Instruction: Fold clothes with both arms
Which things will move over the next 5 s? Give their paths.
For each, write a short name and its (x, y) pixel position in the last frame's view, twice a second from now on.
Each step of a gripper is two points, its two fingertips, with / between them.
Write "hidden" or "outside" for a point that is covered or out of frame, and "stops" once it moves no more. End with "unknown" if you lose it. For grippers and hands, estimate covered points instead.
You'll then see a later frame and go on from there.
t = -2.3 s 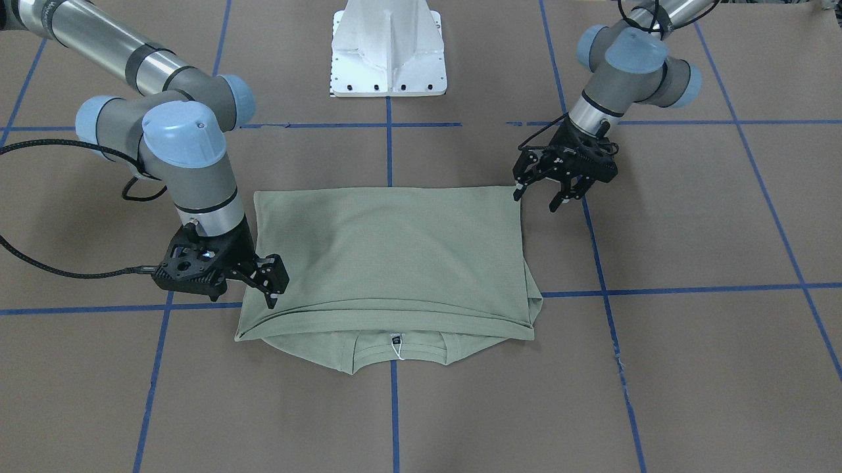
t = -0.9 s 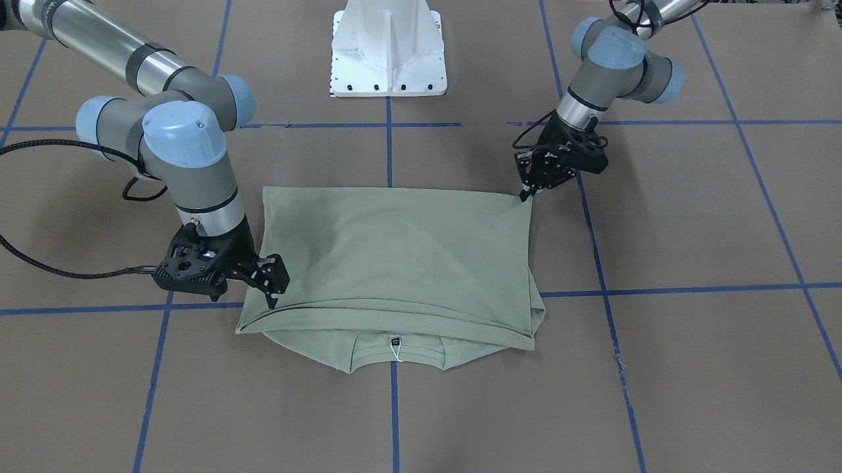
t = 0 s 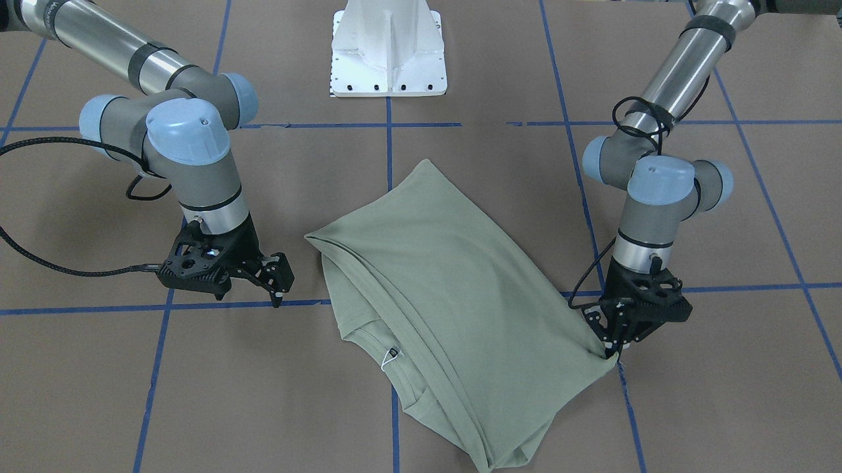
green T-shirt: (457, 315) (496, 346) (501, 351) (501, 351) (501, 351) (501, 351) (501, 351) (471, 330) (441, 309) (414, 290) (414, 290)
robot's left gripper: (612, 358)/(610, 358) (661, 419)/(651, 418) (647, 383)/(595, 371) (636, 368)/(582, 352) (631, 366)/(578, 350) (632, 364)/(579, 348) (631, 363)/(579, 347) (622, 357)/(572, 341) (616, 352)/(566, 336) stops
robot's right gripper: (276, 304)/(225, 297) (284, 301)/(233, 294) (345, 311)/(299, 299) (384, 317)/(351, 308) (388, 307)/(363, 300) (386, 304)/(364, 298) (377, 300)/(376, 300) (368, 275)/(367, 275) (333, 209)/(333, 209) (335, 193)/(320, 190) (364, 197)/(322, 194)

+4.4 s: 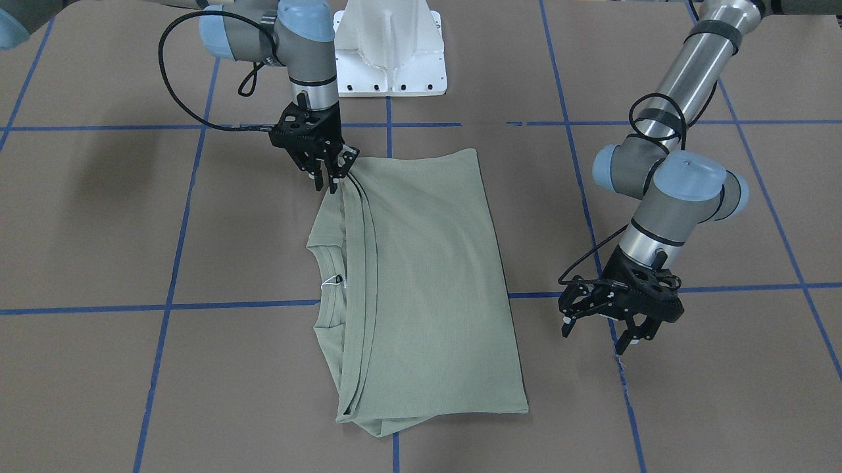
robot's left gripper: (614, 351)/(565, 335) (613, 351)/(563, 334) (613, 350)/(563, 333) (612, 349)/(563, 332) (612, 348)/(563, 332) (612, 348)/(563, 331) (610, 347)/(561, 331) (604, 344)/(556, 328) (600, 342)/(553, 325) (571, 298)/(527, 282) (510, 182)/(472, 170)
robot's right gripper: (333, 193)/(321, 191) (359, 196)/(320, 193) (370, 203)/(337, 204) (366, 202)/(342, 204) (370, 198)/(347, 200) (366, 198)/(348, 199) (349, 198)/(348, 198) (314, 187)/(312, 187) (329, 186)/(297, 186) (350, 184)/(304, 189) (320, 176)/(281, 178)

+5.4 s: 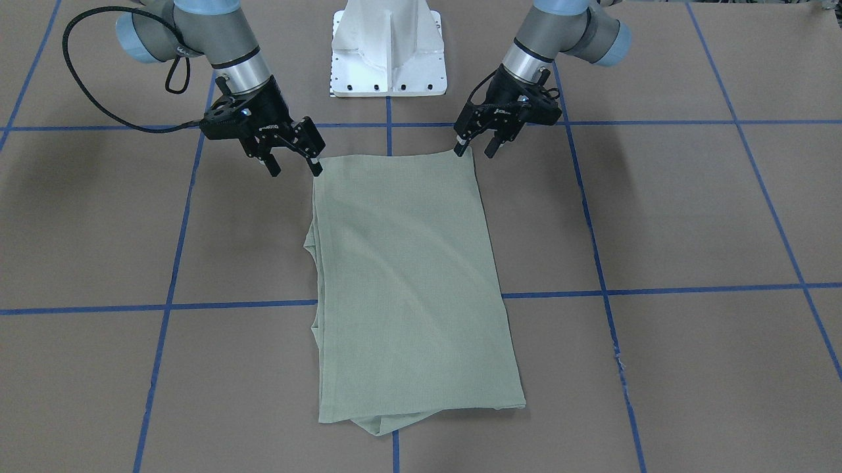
green T-shirt: (409, 289) (409, 289) (409, 289) (409, 289) (409, 289) (409, 289) (409, 289) (409, 289) (409, 289) (406, 274) (397, 239)
robot's left gripper: (487, 157)/(457, 155) (482, 158)/(456, 158) (474, 152)/(449, 152) (466, 153)/(444, 152) (464, 154)/(446, 154) (455, 154)/(454, 154) stops
robot's right gripper: (318, 176)/(279, 176) (319, 175)/(281, 176) (319, 175)/(281, 176) (320, 175)/(282, 176) (322, 174)/(283, 175) (326, 173)/(289, 173) (349, 165)/(321, 157) (350, 173)/(320, 163) (359, 179)/(329, 169) (356, 178)/(337, 172) (347, 175)/(345, 174)

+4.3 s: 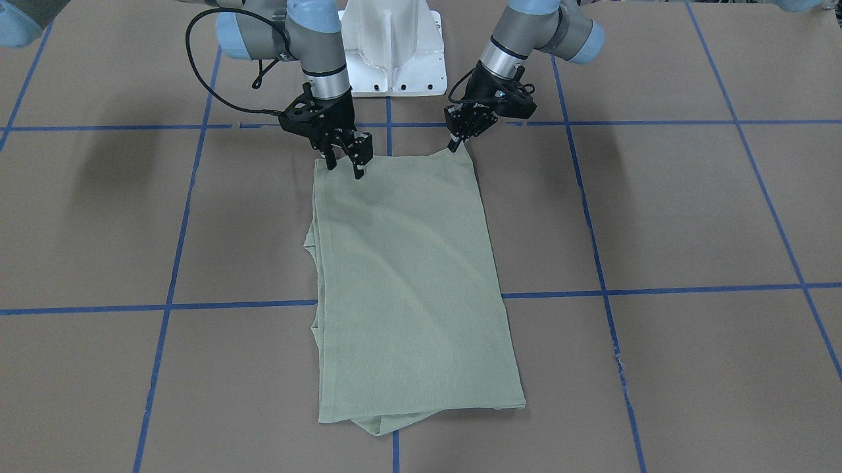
green T-shirt: (409, 289) (400, 253) (392, 217) (385, 184) (387, 178) (389, 202) (391, 227) stops
robot's left gripper: (452, 151)/(451, 151) (452, 152)/(451, 151) (450, 135)/(449, 135) (456, 45)/(455, 44) (439, 87)/(438, 87) (460, 191)/(458, 191) (468, 231)/(467, 231) (467, 246)/(465, 246) (465, 254)/(464, 254) (475, 256)/(461, 255) (510, 256)/(462, 248)
robot's right gripper: (359, 178)/(333, 170) (347, 177)/(344, 177) (342, 152)/(340, 152) (317, 79)/(315, 78) (320, 109)/(318, 108) (327, 174)/(324, 173) (339, 210)/(337, 209) (336, 227)/(334, 226) (340, 243)/(338, 242) (352, 261)/(330, 252) (361, 232)/(314, 220)

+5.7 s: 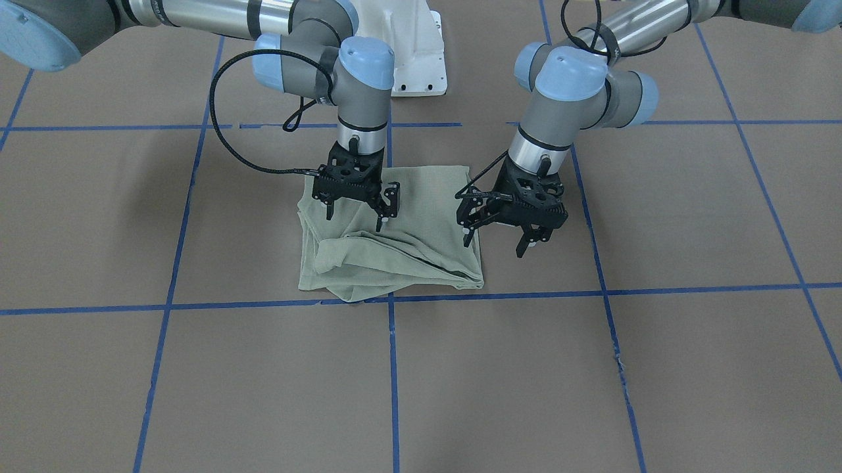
robot's right gripper: (376, 230)/(332, 220) (362, 249)/(317, 239) (327, 287)/(278, 277) (334, 297)/(282, 291) (363, 279)/(313, 269) (368, 268)/(324, 257) (356, 262)/(332, 255) (344, 258)/(342, 257) (335, 264)/(334, 264) (323, 276)/(321, 275) (342, 283)/(309, 273)

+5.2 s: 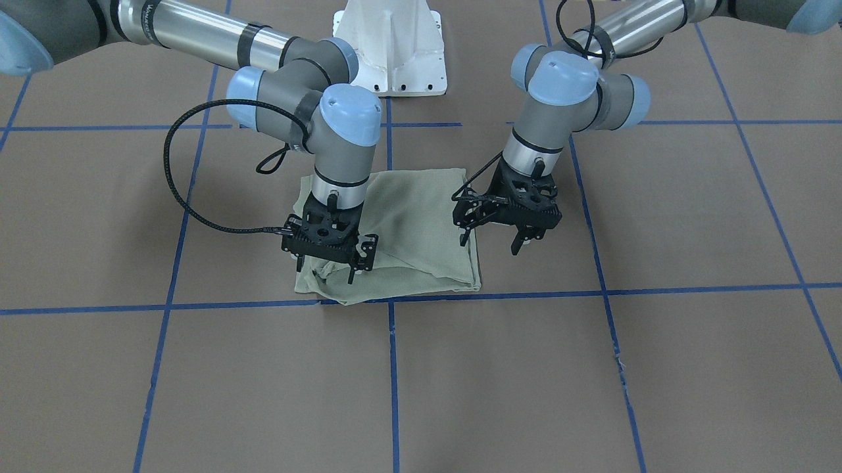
green T-shirt: (387, 234) (387, 234) (387, 234) (387, 234) (389, 235) (398, 241) (404, 244) stops
robot's left gripper: (510, 253)/(463, 244) (493, 259)/(453, 255) (473, 255)/(448, 253) (463, 248)/(445, 246) (462, 252)/(460, 252) (484, 264)/(482, 264) (496, 266)/(483, 264) (569, 230)/(519, 220) (738, 205)/(676, 188) outside/(813, 150) outside
robot's right gripper: (346, 281)/(304, 271) (346, 271)/(293, 263) (342, 270)/(290, 262) (341, 270)/(289, 262) (340, 271)/(288, 262) (337, 271)/(285, 263) (337, 270)/(285, 262) (284, 251)/(227, 249) (105, 215)/(33, 222) outside outside

